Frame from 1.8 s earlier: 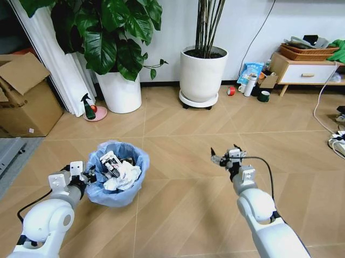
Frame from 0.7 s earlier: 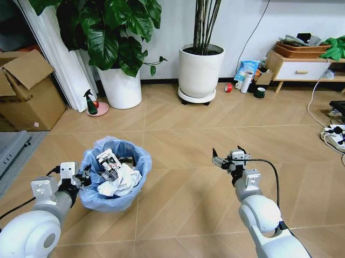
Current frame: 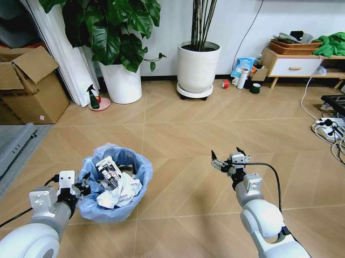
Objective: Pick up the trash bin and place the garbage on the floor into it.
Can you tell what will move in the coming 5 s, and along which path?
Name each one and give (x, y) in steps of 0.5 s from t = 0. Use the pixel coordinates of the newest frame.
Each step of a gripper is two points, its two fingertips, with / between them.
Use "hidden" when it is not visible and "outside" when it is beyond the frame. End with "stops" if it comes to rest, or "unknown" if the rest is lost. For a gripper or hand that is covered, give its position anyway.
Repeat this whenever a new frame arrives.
trash bin with blue liner: (115, 183) (118, 188) (119, 198) (121, 196) (123, 183) (125, 179) (125, 182) (125, 184) (125, 187) (127, 185) (125, 181)
robot's left gripper: (89, 175)/(89, 175) (92, 178)/(92, 178) (96, 189)/(96, 189) (94, 186)/(94, 186) (97, 173)/(97, 173) (96, 170)/(96, 170) (99, 172)/(100, 172) (99, 174)/(99, 174) (99, 178)/(100, 178) (101, 176)/(101, 176) (99, 173)/(99, 173)
robot's right gripper: (235, 148)/(213, 151) (239, 146)/(218, 150) (248, 155)/(225, 157) (247, 151)/(223, 154) (242, 153)/(219, 155) (237, 152)/(215, 155) (237, 151)/(216, 154) (237, 150)/(216, 153) (236, 152)/(215, 155) (235, 149)/(215, 152) (235, 152)/(214, 156)

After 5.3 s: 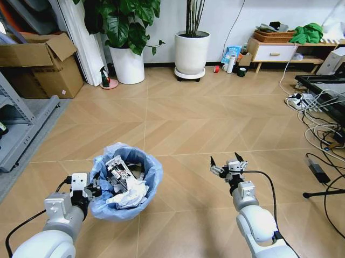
trash bin with blue liner: (125, 182) (125, 182) (119, 191) (122, 187) (122, 185) (121, 182) stops
robot's left gripper: (99, 173)/(99, 173) (99, 173)/(99, 173) (95, 186)/(95, 186) (104, 184)/(104, 184) (102, 177)/(102, 177) (98, 179)/(104, 178) (91, 179)/(107, 176) (78, 168)/(100, 164) (76, 165)/(102, 160) (83, 171)/(109, 169) (78, 172)/(104, 169)
robot's right gripper: (233, 153)/(212, 157) (232, 153)/(211, 157) (236, 153)/(215, 156) (240, 155)/(219, 157) (242, 154)/(221, 157) (245, 154)/(223, 156) (245, 150)/(223, 152) (244, 145)/(223, 147) (240, 140)/(218, 143) (248, 137)/(224, 142) (255, 139)/(230, 142)

